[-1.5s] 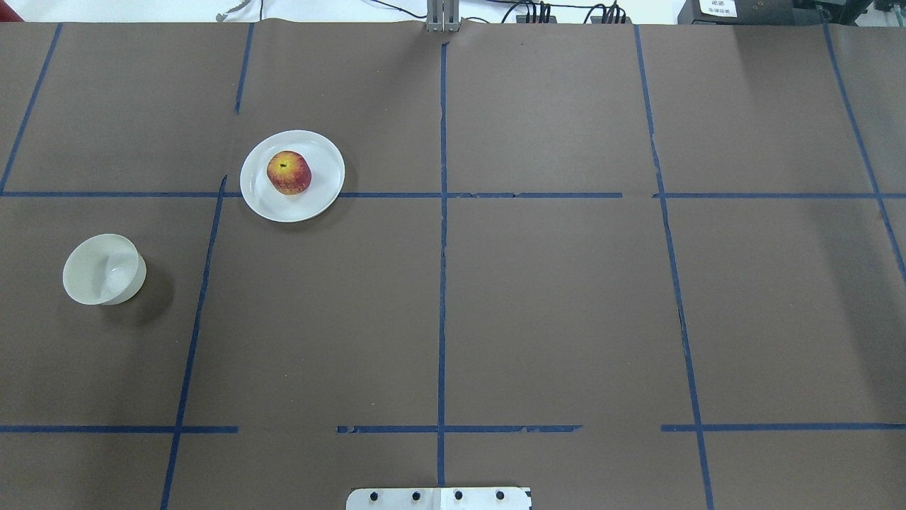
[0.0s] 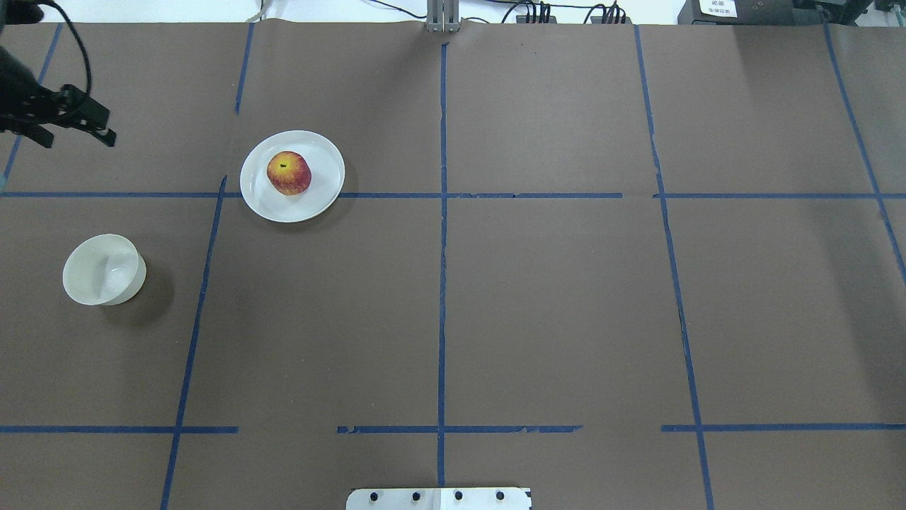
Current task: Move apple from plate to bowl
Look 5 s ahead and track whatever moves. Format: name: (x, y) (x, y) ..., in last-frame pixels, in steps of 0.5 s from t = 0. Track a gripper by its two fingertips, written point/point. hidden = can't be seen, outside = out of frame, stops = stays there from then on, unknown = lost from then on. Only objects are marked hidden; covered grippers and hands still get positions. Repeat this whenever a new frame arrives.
red-yellow apple: (289, 173) (289, 173) (289, 173) (289, 173) (289, 173) (289, 173) (279, 170) (262, 166) (188, 195) (100, 239) (90, 249)
robot's left gripper: (53, 142)/(111, 142) (177, 162)/(232, 158) (228, 162)/(280, 156) (255, 163)/(305, 157) (264, 174)/(312, 168) (265, 177)/(312, 172) (272, 177)/(308, 173) (258, 165)/(296, 160) (175, 193)/(216, 191) (85, 238)/(125, 238) (72, 250)/(110, 248)

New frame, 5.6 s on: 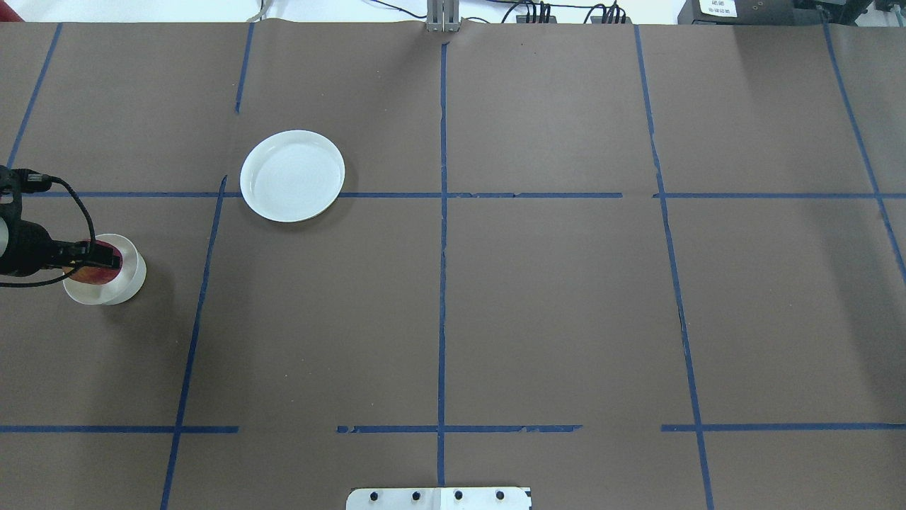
red-yellow apple: (95, 262) (101, 264) (113, 262) stops
robot's left gripper: (77, 262)/(116, 262) (78, 266)/(119, 266) (71, 264)/(121, 265) (43, 222)/(97, 229) outside/(21, 155) outside outside outside stops

